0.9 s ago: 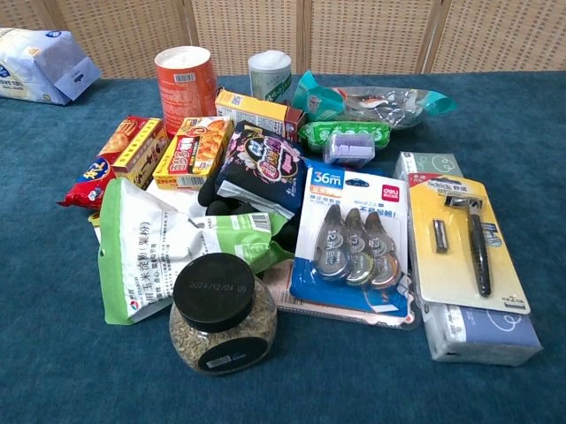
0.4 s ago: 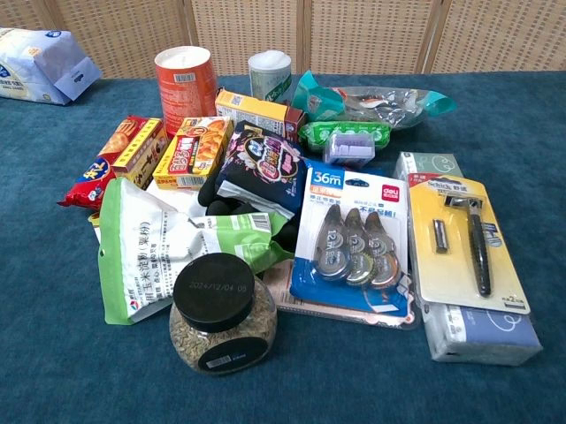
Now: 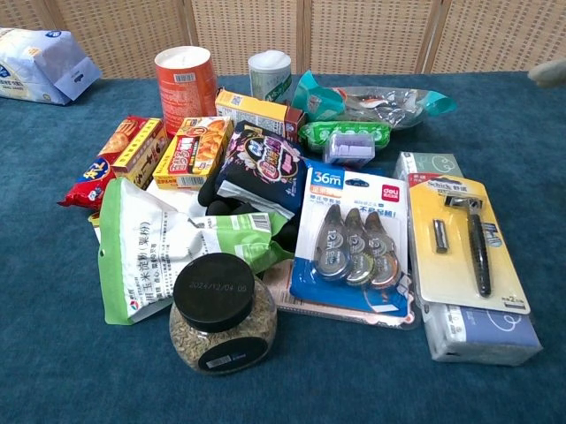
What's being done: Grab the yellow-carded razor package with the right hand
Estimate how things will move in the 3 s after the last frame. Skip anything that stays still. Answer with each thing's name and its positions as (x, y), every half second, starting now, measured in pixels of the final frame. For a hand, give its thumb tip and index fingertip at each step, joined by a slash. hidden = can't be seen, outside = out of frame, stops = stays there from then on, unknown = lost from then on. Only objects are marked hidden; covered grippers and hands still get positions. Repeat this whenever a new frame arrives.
yellow-carded razor package: (462, 241) (462, 241) (462, 241) (474, 256) (490, 259) (489, 216) (471, 157)
pastel tissue multipack: (459, 261) (459, 261) (459, 261) (468, 266) (481, 275) (489, 280) (489, 280)
right robot hand: (564, 177)/(529, 75) (537, 259)/(435, 152) (541, 278)/(430, 186) (535, 279)/(457, 221) (531, 259)/(490, 223) (519, 202)/(504, 174) (502, 143)/(493, 117)

